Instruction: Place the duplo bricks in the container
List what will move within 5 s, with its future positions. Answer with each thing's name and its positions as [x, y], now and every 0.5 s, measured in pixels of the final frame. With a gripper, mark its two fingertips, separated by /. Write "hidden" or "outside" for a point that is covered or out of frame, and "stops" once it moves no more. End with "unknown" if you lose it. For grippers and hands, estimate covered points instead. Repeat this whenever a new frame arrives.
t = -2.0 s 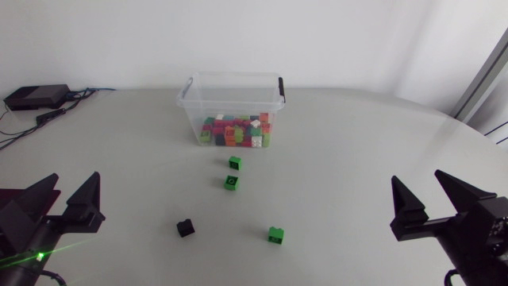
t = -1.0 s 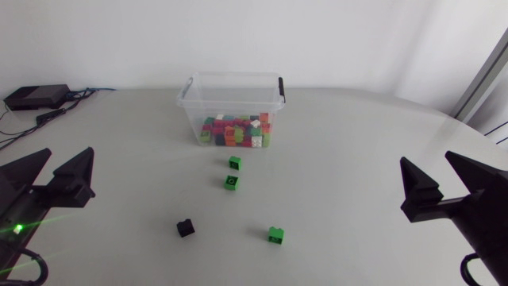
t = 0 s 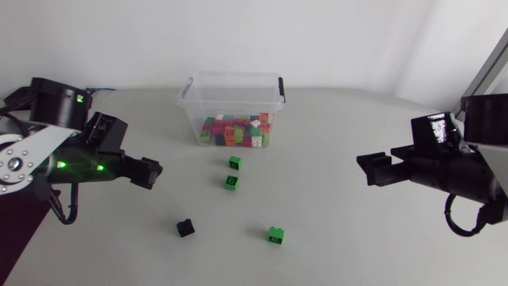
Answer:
black duplo brick: [185, 228] [185, 228] [185, 228] [185, 228] [186, 226] [179, 201] [182, 167] [188, 137] [198, 111] [207, 95] [214, 98]
robot's left gripper: [133, 164]/[164, 175] [155, 188]/[174, 210] [173, 207]/[184, 235] [178, 218]/[186, 241] [184, 223]/[187, 233] [177, 202]/[180, 209] [180, 166]/[184, 172] [186, 135]/[191, 140] [197, 110]/[202, 113] [209, 87]/[215, 89] [208, 80]/[222, 84]
robot's right gripper: [353, 163]/[389, 156] [342, 178]/[374, 167] [322, 205]/[344, 180] [307, 223]/[323, 192] [296, 233]/[309, 204] [274, 250]/[283, 220] [272, 252]/[278, 225] [274, 242]/[276, 231] [282, 224]/[284, 217] [277, 186]/[281, 179] [280, 157]/[283, 152]

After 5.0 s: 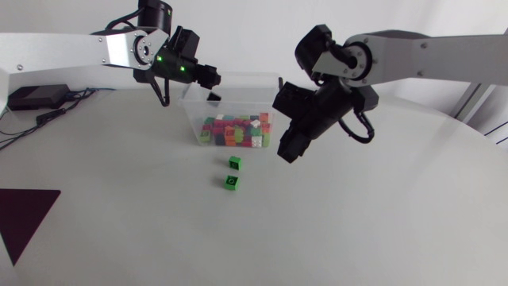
black duplo brick: [214, 98] [215, 133] hidden hidden hidden hidden hidden hidden hidden [211, 137] [211, 137]
green duplo brick: hidden [282, 109] [277, 89] [271, 80] [268, 86] [267, 101] [266, 116] hidden hidden hidden hidden
green duplo brick: [231, 183] [231, 183] [231, 183] [231, 183] [231, 183] [231, 183] [232, 183] [223, 174] [209, 161] [195, 147] [197, 119]
robot's left gripper: [208, 80]/[222, 84] [197, 77]/[221, 90] [207, 130]/[224, 152] [213, 149]/[225, 174] [222, 163]/[229, 190] [227, 168]/[229, 197] [233, 171]/[231, 198] [234, 184]/[232, 193] [216, 186]/[214, 195] [196, 149]/[197, 159] [192, 88]/[197, 96]
robot's right gripper: [280, 157]/[283, 152] [274, 108]/[279, 103] [270, 89]/[275, 86] [263, 78]/[268, 75] [251, 82]/[268, 72] [270, 91]/[290, 74] [284, 144]/[302, 123] [285, 162]/[302, 140] [266, 173]/[281, 152] [241, 173]/[255, 153] [231, 173]/[244, 155]

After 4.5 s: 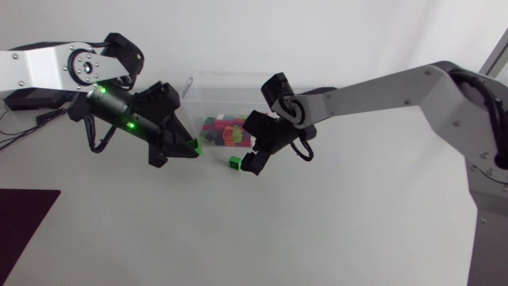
green duplo brick: [195, 147] [197, 119] [198, 90] [200, 72] [206, 95] [211, 118] stops
green duplo brick: [235, 163] [236, 163] [236, 163] [240, 157] [255, 121] [271, 86] [263, 75] [254, 103] [248, 133] stops
robot's left gripper: [196, 149]/[197, 159] [192, 88]/[197, 96] [192, 76]/[199, 82] [202, 75]/[208, 79] [193, 69]/[212, 81] [171, 56]/[198, 69] [150, 54]/[181, 67] [137, 54]/[171, 68] [109, 58]/[149, 74] [78, 71]/[124, 88] [35, 79]/[90, 93]
robot's right gripper: [241, 173]/[255, 153] [231, 173]/[244, 155] [231, 169]/[239, 157] [236, 170]/[239, 165] [251, 155]/[254, 150] [269, 96]/[274, 91] [258, 75]/[264, 71] [250, 88]/[264, 79] [268, 67]/[295, 52] [317, 69]/[352, 53] [370, 79]/[416, 62]

